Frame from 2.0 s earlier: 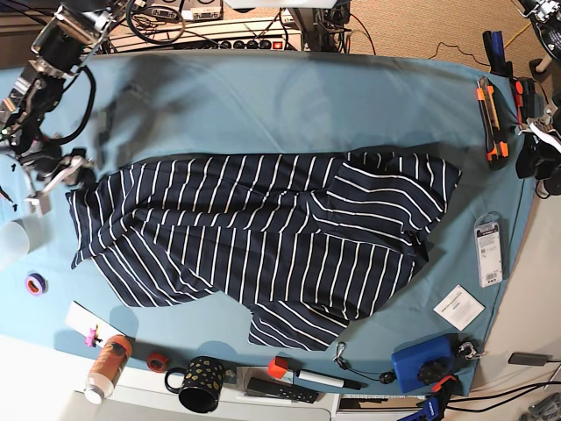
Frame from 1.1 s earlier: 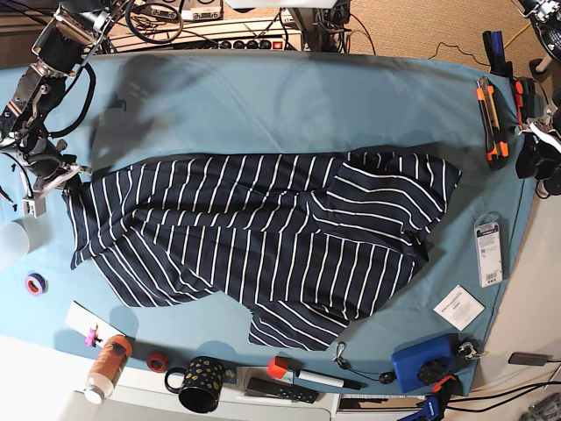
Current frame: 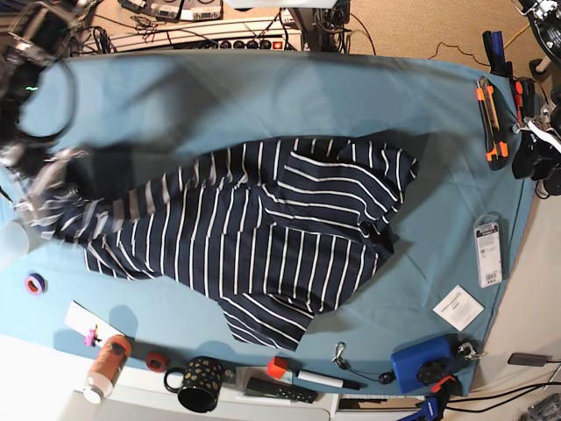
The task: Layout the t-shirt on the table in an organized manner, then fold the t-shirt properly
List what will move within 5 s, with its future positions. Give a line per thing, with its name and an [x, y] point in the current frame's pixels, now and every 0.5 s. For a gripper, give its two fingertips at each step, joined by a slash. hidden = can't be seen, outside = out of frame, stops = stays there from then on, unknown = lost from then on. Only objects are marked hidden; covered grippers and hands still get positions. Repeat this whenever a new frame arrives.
navy striped t-shirt: [254, 226] [252, 225] [244, 223] [239, 222] [237, 221] [236, 221] [235, 221] [243, 219] [237, 210] [244, 215] [252, 226]
robot's left gripper: [537, 181]/[521, 180] [535, 175]/[519, 174] [474, 146]/[459, 143] [431, 172]/[414, 168] [426, 213]/[409, 208] [406, 200]/[389, 195] [396, 188]/[384, 185] [441, 200]/[437, 199] [434, 158]/[430, 157] [438, 194]/[434, 194] [461, 257]/[460, 257]
robot's right gripper: [88, 186]/[87, 186] [46, 222]/[45, 222] [47, 179]/[46, 179] [62, 136]/[61, 135] [47, 151]/[46, 151] [48, 149]/[47, 149] [48, 148]/[47, 148] [11, 157]/[10, 156] [32, 127]/[31, 126] [26, 172]/[25, 171] [6, 246]/[5, 245]

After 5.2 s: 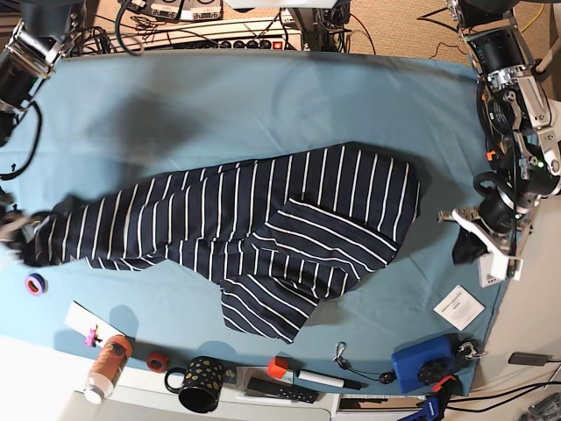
navy striped t-shirt: [256, 230] [255, 229] [252, 228] [251, 228] [251, 228] [251, 228] [251, 228] [251, 225] [243, 197] [235, 168] [235, 168]
robot's left gripper: [462, 267]/[461, 267] [461, 222]/[454, 221] [496, 207]/[488, 207] [463, 181]/[441, 181] [454, 183]/[435, 187] [407, 186]/[385, 186] [403, 185]/[389, 186] [396, 173]/[394, 173] [396, 147]/[394, 147] [408, 124]/[385, 119] [396, 208]/[369, 194]
robot's right gripper: [30, 249]/[29, 249] [55, 229]/[49, 230] [2, 256]/outside [62, 169]/[51, 167] [98, 176]/[88, 174] [94, 187]/[83, 184] [104, 197]/[94, 194] [95, 191]/[94, 191] [61, 142]/[60, 142] [79, 96]/[70, 96] [45, 153]/[35, 153]

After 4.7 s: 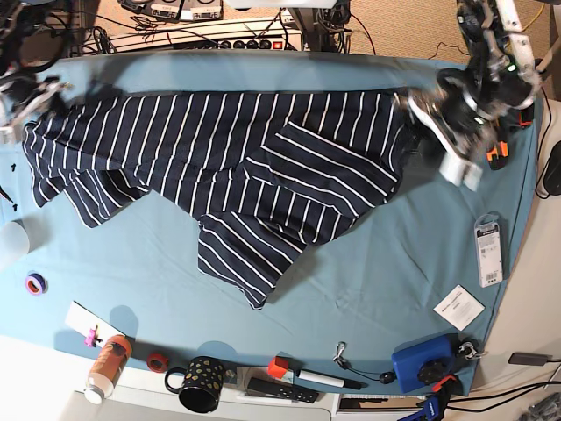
navy striped t-shirt: [235, 168] [235, 168] [235, 168] [237, 169] [252, 195] [258, 197] [260, 215] [263, 232] [266, 246] [264, 251] [266, 253]
robot's left gripper: [425, 155]/[399, 148] [357, 239]/[333, 225] [306, 281]/[287, 265] [285, 272]/[279, 267] [340, 331]/[339, 330] [375, 334]/[374, 334] outside outside outside outside [548, 416]/[529, 417]
robot's right gripper: [70, 106]/[60, 107] [64, 158]/[53, 159] [97, 142]/[87, 142] [96, 141]/[86, 141] [93, 138]/[83, 138] [94, 138]/[84, 138] [91, 145]/[81, 145] [91, 147]/[81, 147] [94, 171]/[84, 171] [68, 224]/[58, 223] [107, 202]/[103, 202]

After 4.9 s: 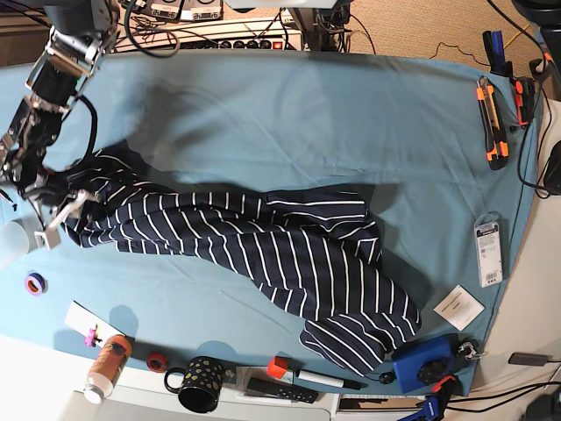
navy striped t-shirt: [266, 253] [265, 252] [264, 250] [263, 249] [265, 247] [269, 243] [262, 235] [255, 226] [252, 225] stops
robot's left gripper: outside [544, 409]/[526, 410] [544, 408]/[525, 409] [534, 414]/[515, 415] outside [500, 419]/[480, 418] [492, 398]/[472, 396] stops
robot's right gripper: [107, 212]/[98, 211] [119, 148]/[119, 148] [106, 167]/[105, 168] [99, 209]/[82, 217] [135, 208]/[131, 210] [162, 167]/[161, 168] [187, 102]/[187, 103] [136, 172]/[122, 180] [110, 201]/[98, 201] [153, 192]/[144, 192] [133, 228]/[133, 228]

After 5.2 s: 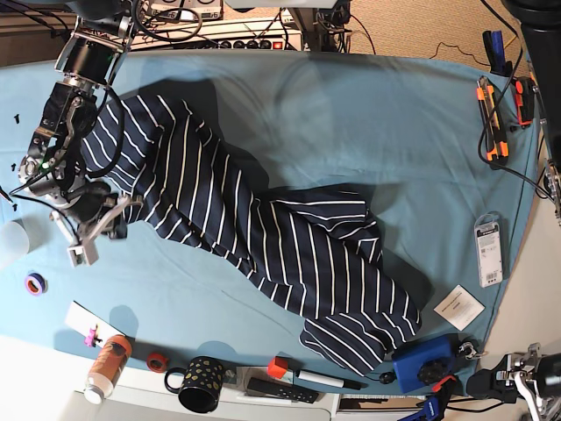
navy striped t-shirt: [250, 223] [249, 223] [249, 223] [249, 223] [249, 223] [249, 223] [249, 223] [249, 223] [246, 226] [236, 231] [222, 239]
robot's left gripper: [491, 397]/[471, 395] [491, 397]/[471, 395] [491, 397]/[471, 395] [491, 397]/[471, 395] [490, 397]/[471, 396] [488, 397]/[468, 396] [487, 397]/[467, 396] [481, 398]/[462, 397] [478, 389]/[461, 387] [383, 283]/[370, 279] [350, 210]/[335, 196]
robot's right gripper: [127, 227]/[126, 227] [132, 206]/[117, 206] [142, 188]/[136, 188] [111, 222]/[110, 222] [102, 199]/[89, 198] [118, 207]/[105, 205] [125, 200]/[115, 194] [153, 201]/[142, 196] [101, 242]/[100, 242] [89, 261]/[88, 260] [62, 274]/[62, 274]

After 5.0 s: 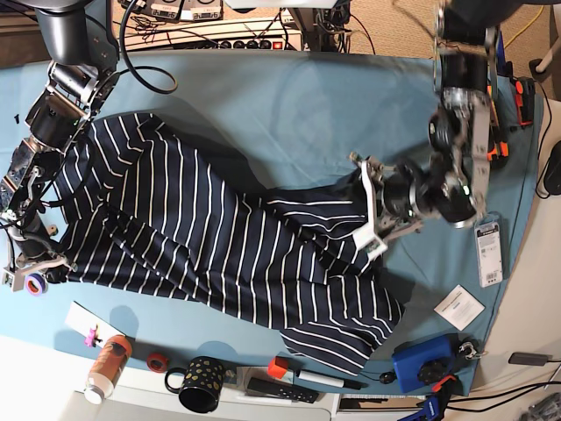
navy striped t-shirt: [222, 239] [222, 239] [222, 239] [222, 239] [222, 239] [223, 240] [221, 241] [210, 242] stops
robot's left gripper: [350, 210]/[335, 196] [351, 199]/[336, 177] [347, 201]/[336, 178] [350, 220]/[338, 198] [351, 229]/[339, 208] [330, 223]/[318, 201] [346, 197]/[345, 197] [365, 154]/[364, 154] [361, 188]/[345, 164] [349, 218]/[337, 194] [353, 212]/[352, 211]
robot's right gripper: [62, 274]/[62, 274] [63, 274]/[62, 274] [63, 274]/[62, 273] [63, 274]/[62, 273] [63, 274]/[62, 273] [64, 273]/[63, 273] [83, 283]/[82, 283] [37, 293]/[36, 293] [56, 297]/[55, 297] [60, 289]/[59, 289] [60, 289]/[59, 288]

